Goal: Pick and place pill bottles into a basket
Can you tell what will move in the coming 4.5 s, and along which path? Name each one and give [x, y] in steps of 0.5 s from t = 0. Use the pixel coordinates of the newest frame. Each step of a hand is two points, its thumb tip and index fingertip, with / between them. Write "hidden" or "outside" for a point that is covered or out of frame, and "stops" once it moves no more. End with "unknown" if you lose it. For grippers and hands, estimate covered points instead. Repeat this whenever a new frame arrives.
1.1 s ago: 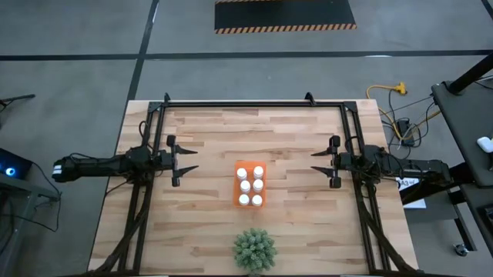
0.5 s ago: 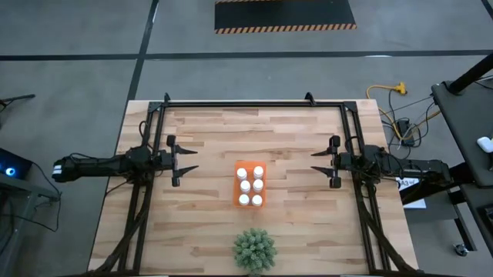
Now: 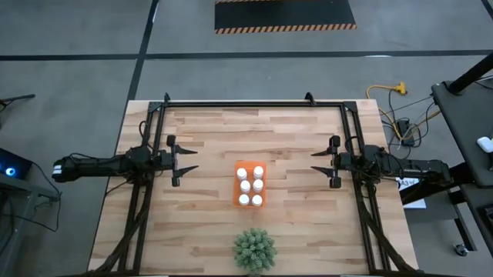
person's hand: outside outside outside [5, 16]/[6, 22] [2, 83]/[3, 89] [25, 148]/[30, 150] [43, 220]/[51, 220] outside outside outside

